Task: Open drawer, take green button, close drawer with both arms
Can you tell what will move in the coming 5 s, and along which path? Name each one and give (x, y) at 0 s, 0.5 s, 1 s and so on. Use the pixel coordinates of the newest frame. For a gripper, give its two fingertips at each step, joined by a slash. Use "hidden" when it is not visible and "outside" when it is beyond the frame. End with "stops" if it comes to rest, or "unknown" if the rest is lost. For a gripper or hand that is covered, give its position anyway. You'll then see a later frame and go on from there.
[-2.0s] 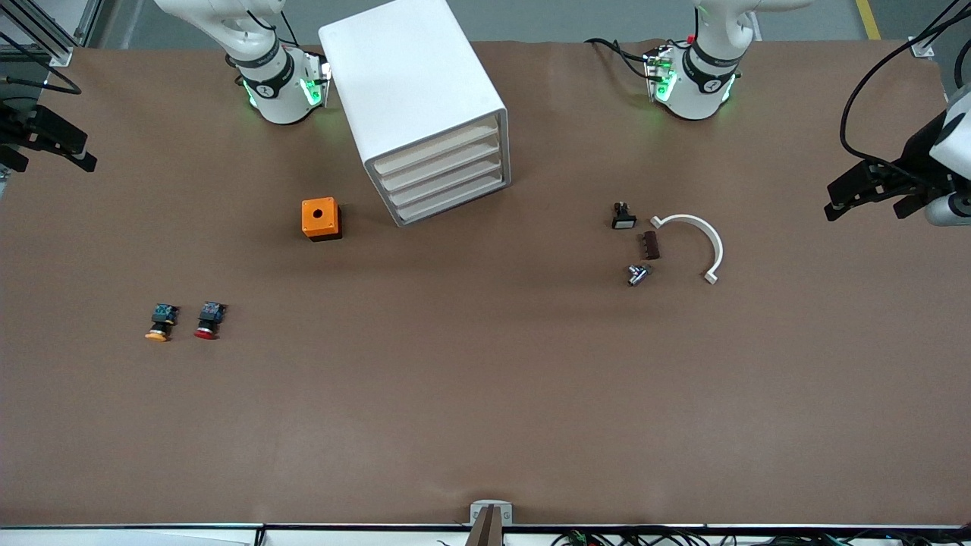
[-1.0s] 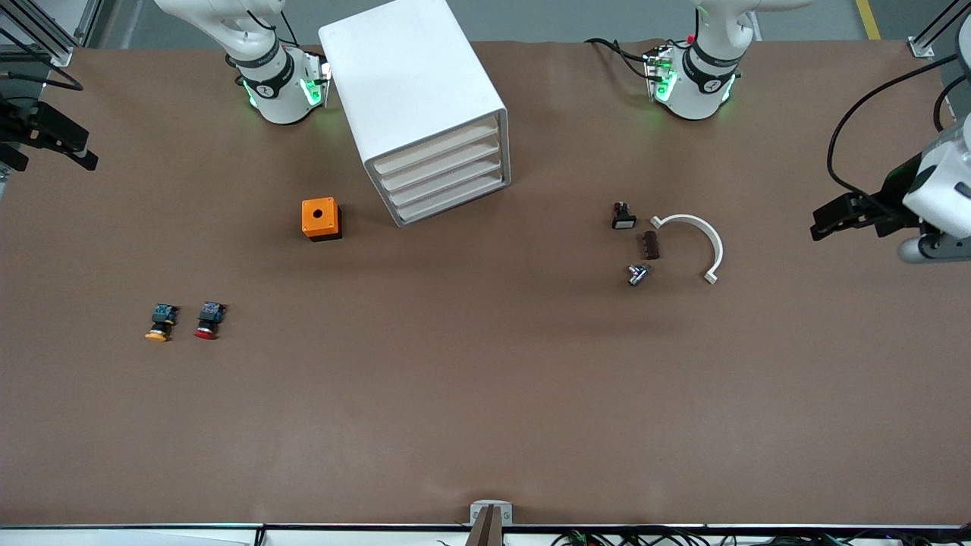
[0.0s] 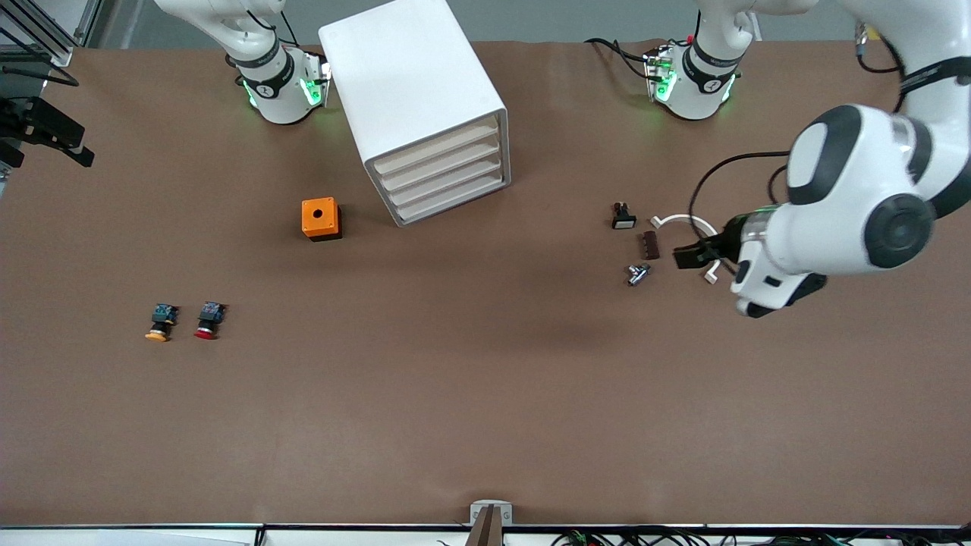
green push button: hidden hidden hidden hidden hidden hidden hidden hidden hidden (458, 184) (471, 209)
white drawer: (426, 152) (426, 152) (426, 152) (426, 152) (426, 152) (426, 152) (426, 152) (426, 152) (426, 152) (436, 167) (450, 192)
robot's left gripper: (680, 253)/(725, 233) (587, 262)/(619, 227) (538, 255)/(553, 214) (516, 239)/(517, 203) (492, 216)/(493, 196) (480, 201)/(479, 183) (476, 183)/(475, 167) (479, 162)/(478, 153) (480, 160)/(480, 157) (492, 182)/(491, 180) (508, 213)/(507, 209)
robot's right gripper: (24, 162)/(90, 162) (31, 166)/(95, 165) (32, 167)/(96, 167) (41, 188)/(104, 188) (56, 238)/(118, 239) (60, 240)/(121, 245) (91, 233)/(147, 248) (104, 233)/(158, 247) (154, 227)/(204, 246) (207, 217)/(252, 242) (297, 203)/(336, 232)

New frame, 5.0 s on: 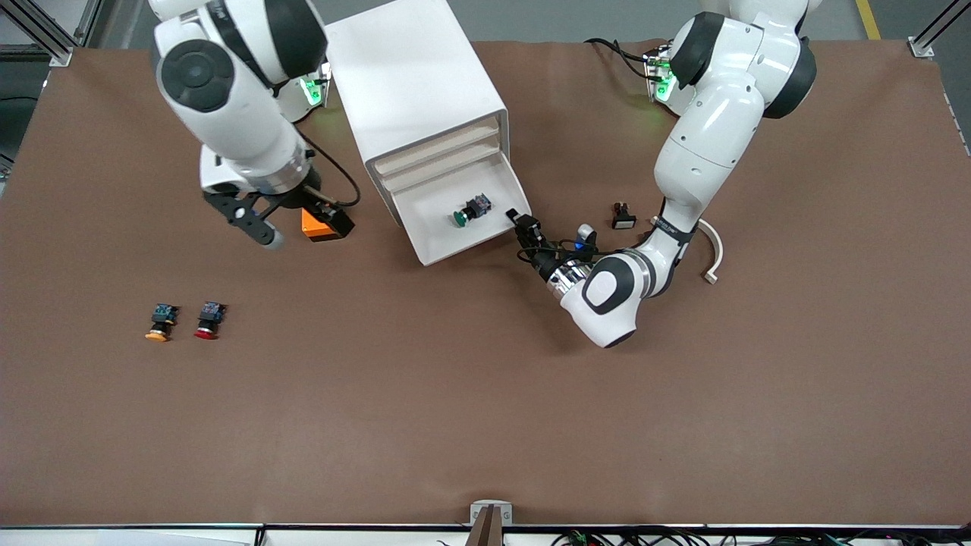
green push button: (472, 211) (475, 214) (476, 218) (476, 218) (476, 218) (476, 218) (477, 219) (477, 222) (462, 227) (387, 247) (303, 292)
robot's left gripper: (508, 214)/(508, 210) (511, 219)/(510, 215) (515, 234)/(515, 218) (513, 250)/(523, 220) (521, 266)/(543, 230) (525, 289)/(554, 255) (518, 324)/(551, 296) (528, 343)/(564, 318) (523, 336)/(559, 312) (494, 308)/(532, 289) (475, 285)/(513, 269)
robot's right gripper: (302, 202)/(341, 231) (375, 192)/(408, 222) (432, 191)/(462, 219) (452, 191)/(480, 218) (463, 197)/(490, 223) (462, 199)/(488, 226) (467, 204)/(490, 229) (475, 213)/(486, 225) (452, 218)/(465, 231) (378, 242)/(396, 253) (292, 280)/(312, 288)

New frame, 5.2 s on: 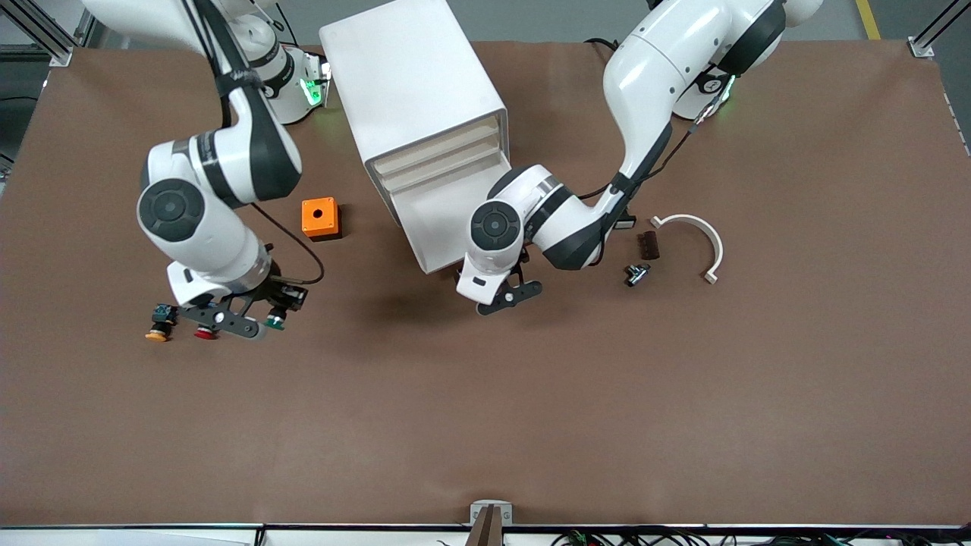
green push button: (279, 311) (264, 327) (258, 329) (248, 328) (255, 325) (263, 323) stops
white drawer: (455, 202) (451, 194) (437, 171) (428, 154) stops
robot's left gripper: (471, 280)/(509, 265) (455, 262)/(493, 250) (436, 234)/(473, 222) (422, 210)/(459, 198) (420, 203)/(456, 191) (420, 203)/(456, 190) (422, 226)/(459, 210) (461, 275)/(499, 251) (505, 307)/(540, 279) (584, 308)/(626, 282) (705, 251)/(759, 238)
robot's right gripper: (274, 300)/(294, 306) (261, 318)/(279, 321) (247, 326)/(264, 328) (243, 318)/(260, 320) (249, 318)/(265, 320) (256, 319)/(272, 321) (242, 319)/(279, 324) (224, 323)/(263, 326) (161, 312)/(206, 312) (108, 273)/(158, 270) (44, 246)/(99, 245)

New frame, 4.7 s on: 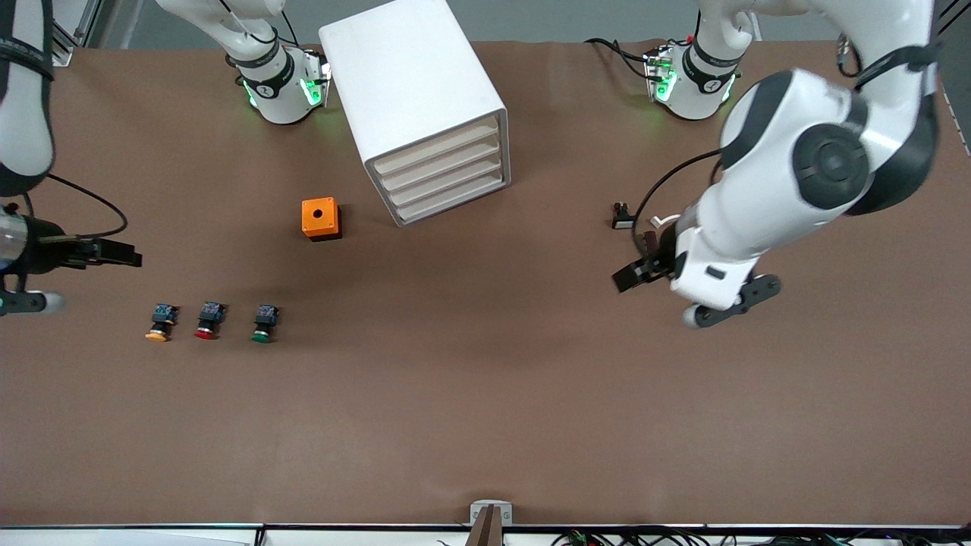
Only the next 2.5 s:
robot's left gripper: (622, 284)/(669, 263) (751, 239)/(807, 230) (778, 203)/(834, 198) (786, 200)/(841, 196) (812, 203)/(871, 199) (835, 198)/(899, 192)
robot's right gripper: (85, 263)/(137, 260) (38, 246)/(94, 245) (37, 250)/(96, 247) (26, 233)/(86, 230) outside/(60, 207) outside/(60, 177)

